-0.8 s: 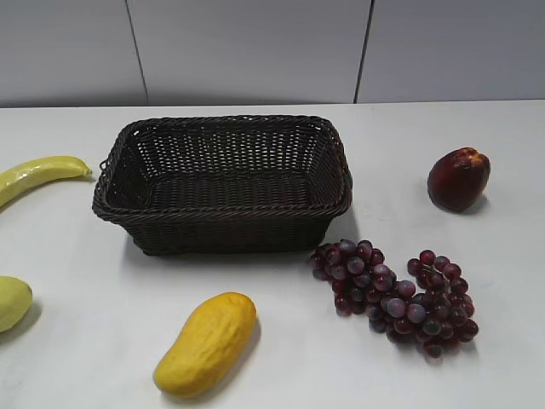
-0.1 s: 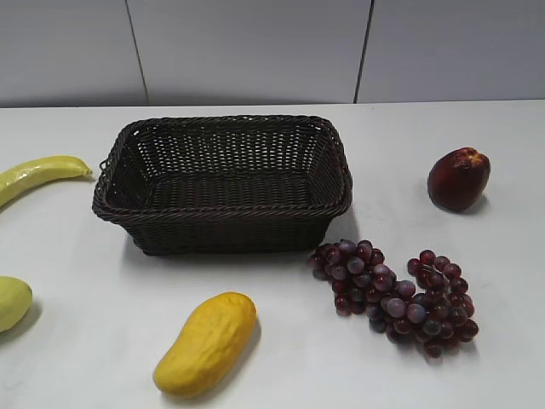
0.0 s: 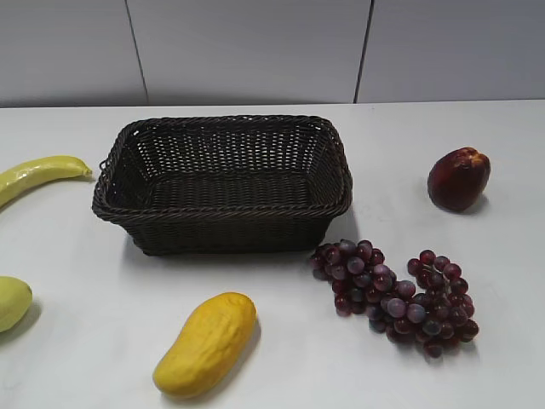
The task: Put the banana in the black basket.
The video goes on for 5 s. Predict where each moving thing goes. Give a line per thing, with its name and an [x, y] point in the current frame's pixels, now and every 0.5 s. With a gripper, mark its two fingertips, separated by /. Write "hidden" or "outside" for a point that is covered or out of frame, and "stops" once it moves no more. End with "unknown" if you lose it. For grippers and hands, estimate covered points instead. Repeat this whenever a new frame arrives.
yellow banana: [36, 175] [36, 175] [36, 175] [36, 175] [36, 175] [36, 175] [35, 175] [35, 171] [61, 120] [107, 47] [208, 79]
robot's left gripper: outside outside outside outside outside outside/[18, 180] outside/[27, 192] [2, 187]/[29, 190] outside/[19, 134] [78, 59]/[108, 62] [197, 83]/[224, 93]

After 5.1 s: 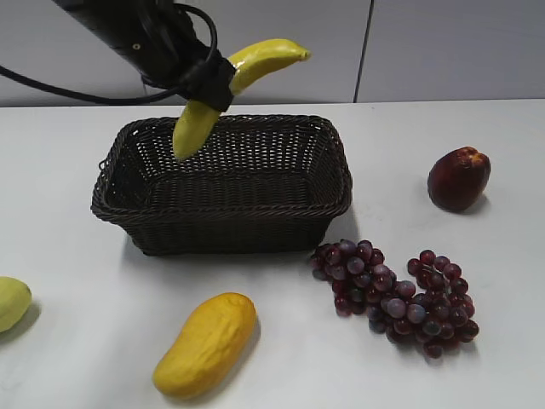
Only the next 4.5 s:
yellow banana: [229, 88] [249, 183] [235, 187] stops
robot's left gripper: [202, 92]/[229, 104] [193, 88]/[235, 110] [131, 60]/[179, 79] outside/[0, 97] outside outside outside stops

